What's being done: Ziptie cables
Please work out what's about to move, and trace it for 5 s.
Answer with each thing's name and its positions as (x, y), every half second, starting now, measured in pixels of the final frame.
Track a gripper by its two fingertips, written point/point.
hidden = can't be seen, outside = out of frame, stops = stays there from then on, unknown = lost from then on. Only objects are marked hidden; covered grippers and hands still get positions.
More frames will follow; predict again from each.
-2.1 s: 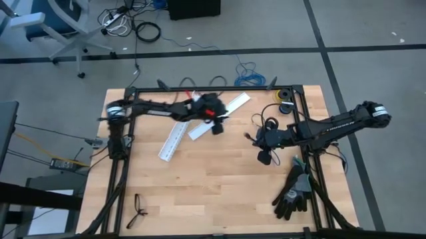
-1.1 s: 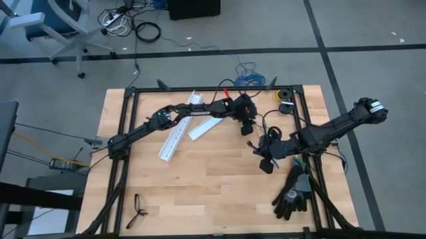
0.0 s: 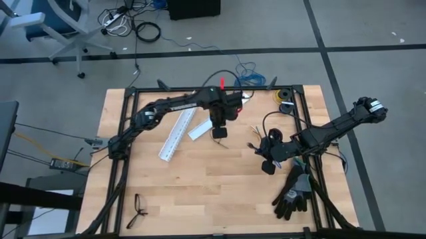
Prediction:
bundle of coloured wires: (268, 147) (268, 147) (268, 146) (268, 146) (268, 146) (268, 146) (268, 146) (267, 147) (260, 148) (248, 148) (242, 145)
robot's left gripper: (219, 125)/(219, 125) (211, 122)/(211, 122) (208, 129)/(209, 129) (213, 135)/(213, 135) (215, 134)/(214, 139) (217, 136)/(216, 140) (216, 140)/(215, 143) (217, 140)/(217, 140) (213, 138)/(213, 138) (209, 139)/(209, 139) (212, 141)/(212, 141)
robot's right gripper: (255, 152)/(255, 152) (255, 152)/(255, 152) (252, 149)/(252, 149) (252, 149)/(252, 149) (252, 149)/(252, 149) (252, 149)/(252, 149) (252, 149)/(252, 149) (252, 149)/(252, 149) (244, 153)/(244, 153) (229, 151)/(229, 151) (218, 145)/(218, 145)

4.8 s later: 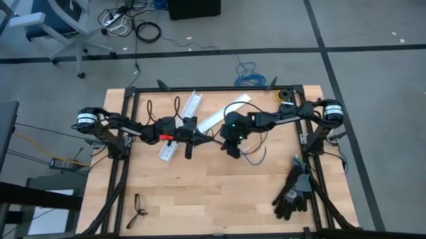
black zip tie: (212, 135) (212, 137) (216, 143) (217, 144) (217, 145) (216, 145) (216, 144) (218, 142) (217, 142) (214, 144) (210, 146)
bundle of coloured wires: (244, 147) (238, 142) (238, 142) (238, 142) (237, 143) (237, 143) (237, 142) (236, 141) (233, 140) (230, 141) (226, 142)
robot's left gripper: (212, 140)/(212, 140) (212, 142)/(212, 142) (212, 139)/(212, 144) (207, 132)/(207, 136) (203, 131)/(204, 134) (204, 130)/(205, 135) (209, 129)/(209, 132) (209, 129)/(209, 131) (200, 128)/(200, 129) (195, 131)/(195, 132) (193, 132)/(194, 133)
robot's right gripper: (221, 149)/(221, 148) (215, 141)/(215, 141) (215, 141)/(215, 141) (216, 142)/(216, 142) (216, 143)/(216, 143) (215, 143)/(215, 143) (214, 142)/(214, 142) (221, 143)/(221, 141) (226, 147)/(226, 145) (232, 149)/(232, 147) (236, 145)/(236, 143)

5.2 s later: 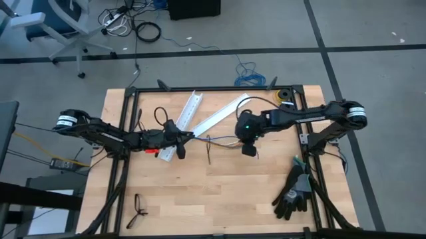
robot's right gripper: (239, 141)/(239, 139) (236, 146)/(236, 144) (224, 157)/(224, 156) (220, 160)/(220, 159) (217, 160)/(216, 157) (217, 166)/(217, 163) (215, 164)/(215, 159) (213, 164)/(213, 159) (213, 160)/(214, 156) stops

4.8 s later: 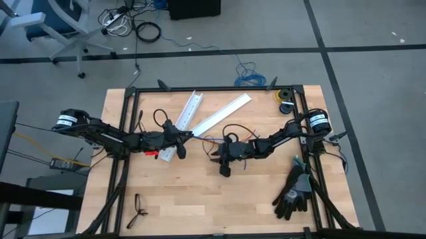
robot's left gripper: (192, 133)/(193, 134) (192, 132)/(193, 134) (192, 132)/(193, 134) (192, 133)/(193, 135) (193, 134)/(195, 138) (194, 136)/(197, 143) (196, 147)/(197, 153) (194, 155)/(195, 162) (205, 159)/(206, 166) (206, 157)/(207, 163) (203, 156)/(205, 162)
robot's right gripper: (210, 160)/(210, 156) (211, 161)/(212, 157) (209, 163)/(209, 160) (221, 157)/(221, 157) (226, 152)/(226, 152) (227, 151)/(227, 151) (225, 151)/(225, 151) stops

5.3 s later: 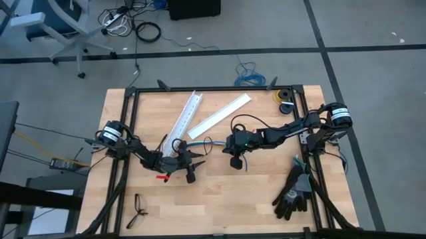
black zip tie: (208, 146) (208, 146) (209, 146) (209, 146) (209, 144) (210, 143) (207, 137) (202, 134) (201, 135) (203, 142) (203, 146)
robot's left gripper: (204, 155)/(205, 161) (205, 155)/(205, 155) (207, 150)/(207, 150) (208, 146)/(208, 146) (209, 144)/(209, 144) (209, 140)/(209, 140) (204, 128)/(204, 128) (192, 115)/(192, 115) (193, 119)/(194, 119) (200, 130)/(201, 132) (201, 140)/(203, 145)
robot's right gripper: (222, 152)/(222, 152) (222, 152)/(222, 152) (216, 152)/(216, 151) (210, 151)/(210, 147) (208, 146)/(209, 144) (210, 146)/(210, 146) (212, 147)/(212, 147) (211, 150)/(211, 150) (207, 154)/(208, 152) (209, 153)/(209, 147) (219, 147)/(220, 141)

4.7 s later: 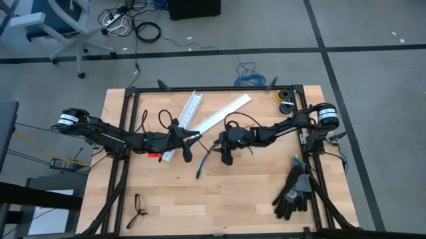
black zip tie: (203, 145) (203, 146) (203, 147) (202, 147) (201, 150) (200, 146) (199, 143) (194, 134) (190, 129) stops
robot's left gripper: (200, 132)/(201, 136) (202, 138)/(204, 143) (216, 141)/(218, 146) (214, 145)/(216, 150) (208, 156)/(211, 160) (209, 162)/(211, 164) (207, 164)/(209, 165) (201, 162)/(202, 162) (196, 151)/(196, 151) (204, 151)/(205, 152) (203, 150)/(206, 155)
robot's right gripper: (212, 150)/(213, 144) (221, 144)/(222, 138) (228, 142)/(229, 136) (230, 144)/(229, 138) (232, 145)/(231, 138) (232, 142)/(230, 135) (235, 143)/(233, 137) (231, 140)/(229, 134) (222, 146)/(220, 139) stops

